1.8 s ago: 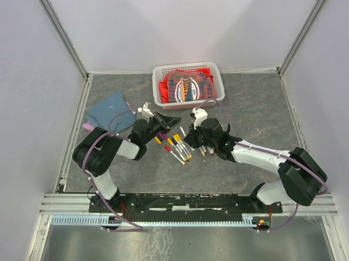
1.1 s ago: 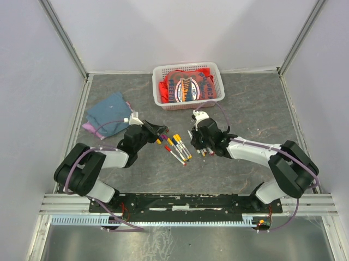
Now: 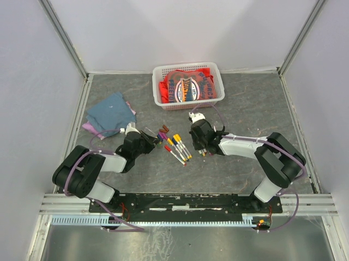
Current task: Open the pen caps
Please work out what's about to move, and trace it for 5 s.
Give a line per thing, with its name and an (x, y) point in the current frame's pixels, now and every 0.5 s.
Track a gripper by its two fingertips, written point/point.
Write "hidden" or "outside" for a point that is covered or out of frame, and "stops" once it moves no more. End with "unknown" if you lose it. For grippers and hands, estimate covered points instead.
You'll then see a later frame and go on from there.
robot's left gripper: (159, 141)/(159, 140) (159, 143)/(161, 141) (158, 144)/(160, 142) (156, 145)/(158, 143) (156, 144)/(158, 142) (156, 143)/(158, 141) (156, 143)/(158, 141) (156, 142)/(158, 140) (161, 138)/(164, 134) (168, 136)/(171, 132) (173, 136)/(176, 132)
robot's right gripper: (195, 143)/(195, 143) (194, 144)/(196, 143) (194, 143)/(198, 142) (190, 143)/(195, 141) (185, 143)/(189, 141) (184, 145)/(189, 143) (183, 146)/(188, 144) (183, 147)/(187, 145) (185, 146)/(185, 146) (187, 143)/(187, 143) (184, 143)/(184, 143)

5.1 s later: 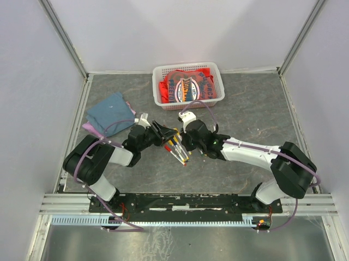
white marker with yellow end: (183, 141) (183, 142) (182, 143) (182, 143) (181, 142) (181, 141) (184, 142) (190, 147) (194, 147) stops
yellow cap: (176, 130) hidden hidden hidden hidden hidden hidden hidden hidden hidden (156, 147)
robot's left gripper: (174, 136)/(177, 132) (177, 133)/(179, 131) (178, 132)/(178, 132) (179, 133)/(180, 133) (179, 133)/(179, 132) (178, 127)/(178, 126) (177, 123)/(177, 123) (167, 120)/(168, 120) (159, 137)/(160, 137) (158, 144)/(159, 143) (158, 144)/(159, 143)
robot's right gripper: (183, 142)/(183, 142) (179, 144)/(179, 144) (178, 144)/(178, 144) (176, 145)/(178, 144) (177, 144)/(177, 144) (179, 139)/(179, 139) (180, 141)/(180, 141) (188, 146)/(188, 146) (192, 145)/(192, 145) stops

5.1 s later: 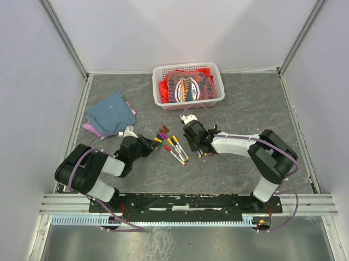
robot's left gripper: (158, 144)/(159, 143) (155, 145)/(157, 143) (154, 148)/(157, 145) (154, 147)/(158, 143) (154, 147)/(157, 143) (153, 147)/(157, 143) (155, 142)/(159, 138) (162, 138)/(166, 133) (169, 137)/(173, 133) (172, 136)/(175, 132) (174, 133)/(176, 131)
robot's right gripper: (193, 145)/(194, 145) (191, 143)/(193, 142) (192, 142)/(195, 141) (188, 144)/(192, 141) (182, 148)/(186, 145) (181, 149)/(185, 147) (180, 150)/(181, 149) (182, 149)/(182, 149) (182, 145)/(182, 145) (179, 146)/(179, 146) (177, 147)/(177, 147)

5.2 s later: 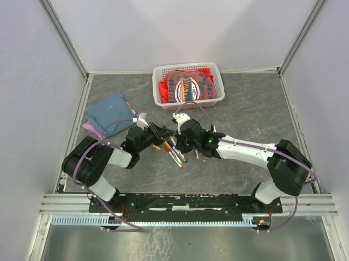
white marker with yellow end: (178, 146) (178, 146) (178, 145) (179, 143) (181, 139) (184, 140) (187, 141) (192, 142) (191, 144) stops
yellow cap: (172, 136) (172, 135) (172, 135) (173, 133) (175, 129) (174, 127) (173, 125) (162, 129) (158, 140) (156, 149) (157, 151)
robot's left gripper: (174, 133)/(175, 132) (175, 132)/(175, 132) (177, 131)/(177, 130) (175, 129)/(175, 128) (175, 123)/(176, 123) (181, 122)/(181, 121) (178, 118)/(178, 118) (163, 123)/(163, 122) (155, 138)/(155, 137) (153, 144)/(155, 142) (153, 144)/(156, 141)
robot's right gripper: (177, 146)/(177, 146) (177, 146)/(178, 146) (176, 144)/(176, 144) (177, 142)/(177, 142) (179, 136)/(179, 136) (181, 137)/(181, 137) (184, 140)/(184, 140) (190, 142)/(190, 142) (190, 145)/(190, 145) (191, 145)/(191, 145) (192, 144)/(194, 143)

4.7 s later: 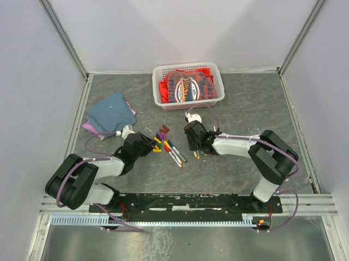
white marker with blue end: (177, 151) (177, 151) (177, 151) (177, 151) (177, 151) (178, 151) (179, 149) (177, 145) stops
blue cap: (170, 143) (170, 143) (170, 143) (170, 143) (170, 143) hidden (172, 139) (170, 136) (168, 138) (168, 136) hidden
robot's left gripper: (153, 145)/(156, 141) (153, 144)/(156, 141) (151, 142)/(155, 138) (149, 141)/(155, 136) (149, 140)/(155, 135) (150, 139)/(156, 133) (157, 139)/(164, 134) (164, 137)/(170, 131) (169, 133)/(172, 129) (170, 133)/(172, 131) (173, 132)/(173, 131)
robot's right gripper: (191, 144)/(191, 144) (191, 145)/(194, 144) (184, 144)/(188, 142) (180, 151)/(183, 148) (178, 153)/(182, 151) (179, 153)/(181, 152) (180, 153)/(180, 153) (179, 148)/(179, 148) (176, 148)/(176, 148) (175, 145)/(175, 145) (175, 144)/(175, 144)

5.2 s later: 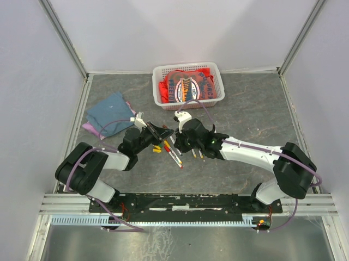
white marker with blue end: (175, 144) (176, 144) (176, 144) (179, 140) (182, 140) (183, 145) (184, 147) (187, 147) (189, 147) stops
robot's left gripper: (173, 131)/(173, 131) (175, 131)/(175, 131) (175, 131)/(175, 131) (176, 127)/(176, 126) (180, 125)/(180, 125) (177, 123)/(177, 122) (169, 121)/(170, 121) (159, 135)/(159, 134) (157, 138)/(158, 137) (156, 140)/(158, 138) (156, 137)/(158, 135)
robot's right gripper: (175, 145)/(175, 145) (173, 143)/(175, 142) (174, 142)/(174, 142) (177, 137)/(177, 137) (181, 136)/(181, 136) (181, 141)/(181, 141) (183, 145)/(183, 145) (186, 145)/(186, 145) (188, 146)/(188, 146) (188, 145)/(189, 145) (187, 147)/(190, 146)

